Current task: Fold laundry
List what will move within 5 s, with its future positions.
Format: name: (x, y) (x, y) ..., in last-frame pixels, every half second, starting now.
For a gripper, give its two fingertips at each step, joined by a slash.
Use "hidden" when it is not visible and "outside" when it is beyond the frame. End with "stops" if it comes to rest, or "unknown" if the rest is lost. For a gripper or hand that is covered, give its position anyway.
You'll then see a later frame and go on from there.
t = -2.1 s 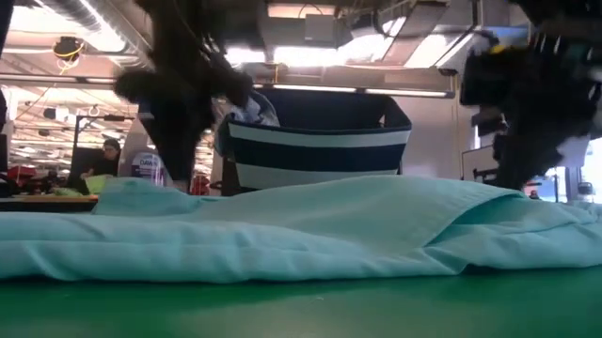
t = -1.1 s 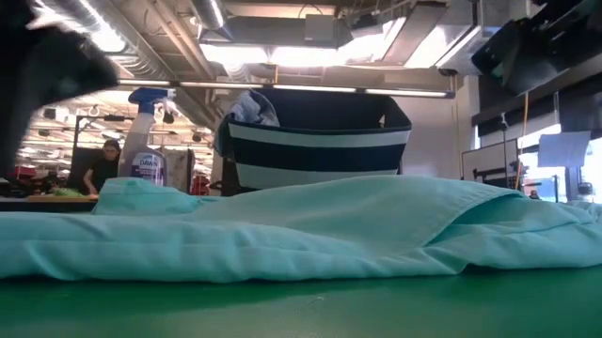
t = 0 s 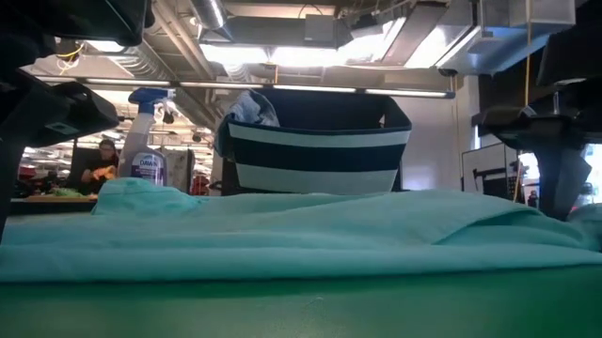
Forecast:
mint green shorts: (306, 235) (301, 216) (301, 131) (301, 128) (326, 154) (357, 188) (361, 199) (368, 204) (369, 206) (353, 210) (342, 213)
robot's left gripper: outside outside outside outside (201, 43)/(201, 43) (241, 129)/(241, 129) (254, 146)/(254, 146) (251, 124)/(255, 124) (248, 163)/(248, 156) (189, 223)/(191, 218) (245, 136)/(246, 130)
robot's right gripper: outside/(554, 246) outside outside outside (494, 37)/(493, 39) (461, 160)/(462, 160) (469, 177)/(469, 177) (473, 153)/(486, 159) (449, 117)/(460, 133) (514, 222)/(510, 225) (535, 155)/(515, 172)

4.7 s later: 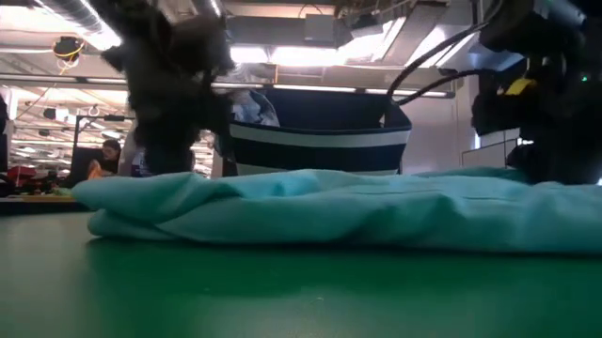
mint green shorts: (343, 212) (340, 213) (340, 213) (345, 212) (352, 212) (358, 209) (362, 205) (365, 203) (365, 209) (365, 210) (392, 211)
robot's left gripper: (193, 198)/(195, 191) (234, 176)/(234, 173) (233, 221)/(231, 220) (245, 192)/(245, 192) (246, 192)/(246, 192) (251, 129)/(251, 129) (260, 105)/(259, 105) (262, 168)/(262, 168) (257, 161)/(257, 161) (259, 176)/(257, 168) (232, 211)/(226, 216)
robot's right gripper: (566, 219)/(545, 224) (511, 153)/(499, 167) (508, 138)/(498, 155) (521, 154)/(518, 154) (521, 179)/(518, 181) (544, 92)/(543, 93) (592, 85)/(592, 86) (552, 168)/(552, 167) (551, 156)/(558, 154) (483, 130)/(484, 144) (492, 215)/(492, 222)

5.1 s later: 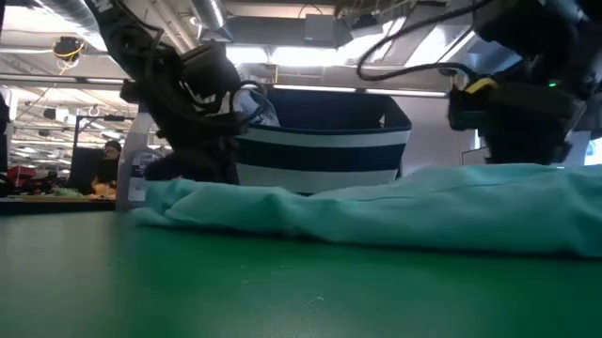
mint green shorts: (400, 211) (409, 207) (408, 207) (407, 207) (406, 207) (406, 208) (406, 208) (403, 212) (397, 225) (395, 230) (393, 230)
robot's left gripper: (241, 204)/(234, 211) (273, 124)/(275, 121) (272, 195)/(274, 191) (282, 201)/(274, 210) (300, 130)/(301, 129) (351, 8)/outside outside (444, 190)/(509, 187) (433, 274)/(489, 314) (426, 281)/(470, 314) (428, 286)/(460, 312)
robot's right gripper: (470, 217)/(473, 226) (449, 155)/(443, 159) (490, 201)/(480, 199) (490, 182)/(476, 197) (489, 92)/(465, 118) outside/(591, 77) outside outside outside outside/(536, 234) (597, 296)/(551, 274)

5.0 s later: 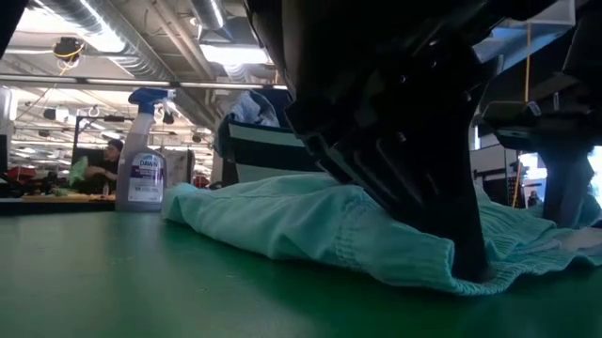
mint green shorts: (393, 230) (384, 233) (375, 234) (369, 231) (357, 216) (370, 180) (383, 144) (357, 139) (287, 182) (274, 195) (271, 195)
robot's left gripper: (428, 286)/(460, 312) (485, 195)/(562, 180) (407, 329)/outside outside (409, 232)/(412, 235) outside outside outside (242, 140)/(243, 141) (221, 182)/(223, 185) (249, 117)/(250, 118)
robot's right gripper: (597, 296)/(551, 274) (566, 283)/(563, 282) (568, 284)/(562, 281) (565, 282)/(559, 280) (552, 209)/(548, 208) outside outside outside (335, 133)/(335, 133) (314, 170)/(316, 172) (323, 123)/(328, 133)

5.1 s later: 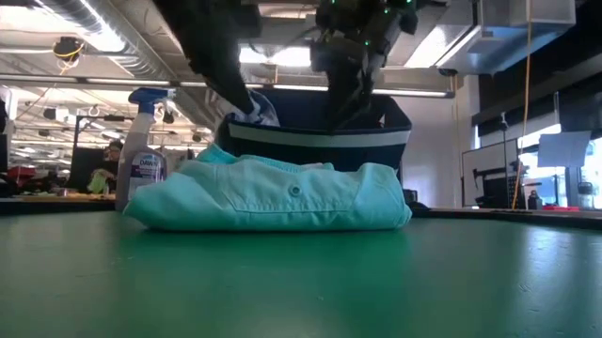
mint green shorts: (271, 194) (271, 197) (271, 201) (270, 202) (267, 203) (265, 205) (273, 206) (309, 207) (456, 208) (494, 208) (498, 208)
robot's left gripper: (251, 113)/(252, 109) (240, 175)/(245, 174) (260, 134)/(266, 122) (190, 221)/(193, 216) (243, 138)/(248, 129) (214, 209)/(222, 209) (230, 116)/(234, 103) (205, 130)/(208, 119) stops
robot's right gripper: (317, 120)/(322, 130) (300, 176)/(307, 184) (288, 136)/(295, 147) (297, 217)/(306, 216) (277, 133)/(284, 145) (267, 220)/(277, 223) (247, 124)/(258, 136) (284, 218)/(296, 217) (423, 227)/(425, 218) (429, 179)/(435, 179) (467, 223)/(465, 215)

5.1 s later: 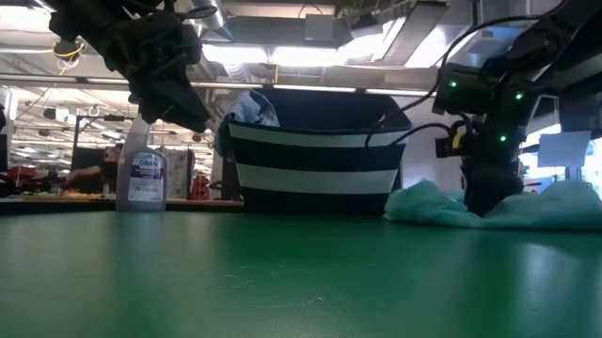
mint green shorts: (499, 207) (486, 206) stops
light grey garment: hidden hidden hidden hidden hidden hidden hidden (344, 122) (352, 89) (369, 76) (416, 83)
robot's left gripper: (205, 130)/(207, 119) (205, 130)/(207, 119) (229, 102)/(231, 89) (236, 93)/(247, 79) (225, 78)/(237, 72) (216, 82)/(229, 79) (217, 80)/(229, 80) (218, 79)/(229, 80) (228, 73)/(238, 70) (253, 34)/(263, 22) (272, 40)/(282, 25)
robot's right gripper: (463, 221)/(461, 211) (451, 194)/(451, 184) (388, 85)/(390, 92) (359, 82)/(367, 84) (351, 120)/(362, 120) (349, 158)/(359, 157) (356, 152)/(357, 151) (337, 49)/(337, 49) outside outside outside

